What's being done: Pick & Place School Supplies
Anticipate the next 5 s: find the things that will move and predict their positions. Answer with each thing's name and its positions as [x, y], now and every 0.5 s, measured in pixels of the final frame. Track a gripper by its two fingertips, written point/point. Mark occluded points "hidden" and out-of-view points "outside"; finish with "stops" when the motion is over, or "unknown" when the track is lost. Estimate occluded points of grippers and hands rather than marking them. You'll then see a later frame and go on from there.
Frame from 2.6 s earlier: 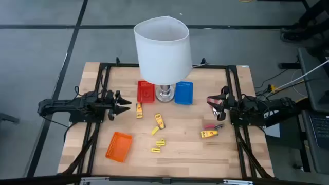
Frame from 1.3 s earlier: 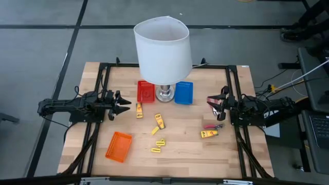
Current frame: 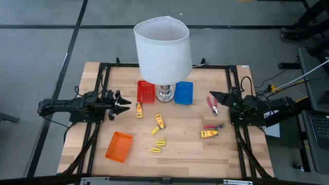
robot's left gripper: [131, 103]/[130, 108] [128, 90]/[127, 92] [112, 84]/[107, 87] [113, 72]/[112, 77] [123, 88]/[125, 93] [110, 110]/[112, 115] [111, 121]/[114, 127] [111, 134]/[114, 139] stops
robot's right gripper: [211, 93]/[210, 92] [210, 95]/[208, 95] [206, 100]/[204, 98] [207, 108]/[205, 106] [220, 136]/[220, 131] [213, 143]/[213, 138] [208, 142]/[209, 137] [209, 142]/[209, 137] [204, 138]/[205, 132] [204, 140]/[205, 130] [207, 139]/[208, 129]

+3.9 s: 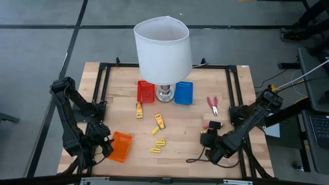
yellow glue tube: [209, 134] hidden hidden hidden hidden hidden hidden [162, 124] [159, 122] [156, 119] [155, 119]
pink-handled pliers: [214, 127] [214, 127] [214, 127] [214, 127] [212, 133] [210, 147] stops
robot's left gripper: [111, 134]/[114, 139] [111, 135]/[115, 141] [111, 135]/[114, 140] [111, 135]/[114, 140] [111, 135]/[114, 140] [112, 134]/[115, 139] [112, 133]/[116, 138] [119, 129]/[122, 134] [137, 119]/[139, 125] [148, 117]/[148, 125] [154, 118]/[154, 125]
robot's right gripper: [205, 138]/[206, 133] [203, 140]/[205, 130] [207, 139]/[208, 129] [207, 137]/[208, 130] [204, 136]/[205, 133] [197, 135]/[197, 133] [174, 122]/[175, 120] [160, 130]/[160, 128] [155, 125]/[155, 124] stops

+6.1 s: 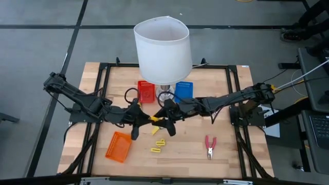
yellow glue tube: [155, 119] [142, 131] [128, 142] [115, 153] [118, 150] stops
robot's left gripper: [153, 119]/[153, 120] [142, 116]/[143, 117] [119, 139]/[119, 140] [115, 150]/[115, 151] [117, 145]/[117, 149] [121, 127]/[123, 135] [123, 110]/[129, 112] [122, 110]/[129, 111] [125, 112]/[131, 113] [128, 114]/[134, 115] [129, 114]/[135, 115]
robot's right gripper: [152, 124]/[152, 118] [160, 137]/[161, 130] [167, 147]/[169, 140] [167, 146]/[169, 139] [168, 145]/[169, 138] [168, 142]/[170, 136] [167, 132]/[170, 127] [164, 123]/[169, 120] [159, 123]/[164, 119] [163, 123]/[168, 121] [162, 124]/[166, 122]

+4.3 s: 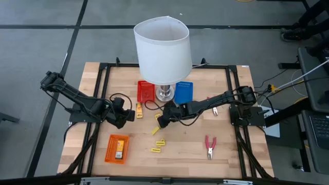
robot's right gripper: [162, 120]/[168, 117] [163, 124]/[167, 122] [162, 124]/[165, 122] [163, 124]/[165, 123] [163, 124]/[163, 123] [161, 123]/[161, 123] [157, 126]/[161, 123] [158, 127]/[161, 125] [159, 127]/[163, 124] [161, 125]/[165, 123] [161, 125]/[166, 122]

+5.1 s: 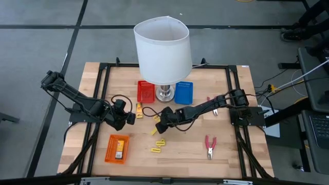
yellow glue tube: [159, 122] [159, 122] [159, 122] [159, 124] [157, 124] [153, 125] [150, 125] [139, 132] [127, 140] [116, 147] hidden
robot's left gripper: [129, 116]/[135, 117] [129, 116]/[135, 117] [129, 117]/[135, 118] [129, 117]/[135, 118] [132, 118]/[137, 120] [139, 118]/[145, 120] [143, 117]/[148, 120] [147, 119]/[148, 119] [140, 126]/[140, 127] [118, 142]/[118, 143] [119, 138]/[124, 142]
robot's right gripper: [161, 125]/[166, 122] [161, 127]/[166, 123] [163, 127]/[166, 125] [163, 127]/[163, 127] [160, 123]/[160, 123] [156, 124]/[156, 124] [152, 122]/[152, 122] [152, 122]/[152, 122] [152, 123]/[155, 119] stops

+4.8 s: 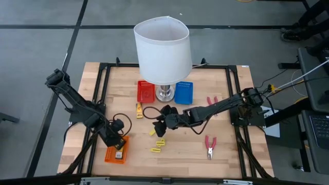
robot's left gripper: [119, 141]/[121, 143] [125, 131]/[131, 134] [127, 128]/[130, 129] [124, 135]/[124, 135] [131, 123]/[132, 124] [134, 115]/[141, 116] [138, 112]/[144, 112] [138, 112]/[145, 113] [137, 114]/[144, 114] stops
robot's right gripper: [153, 123]/[157, 119] [154, 124]/[158, 120] [155, 124]/[159, 120] [155, 124]/[159, 120] [156, 125]/[160, 121] [158, 124]/[161, 120] [161, 124]/[164, 119] stops

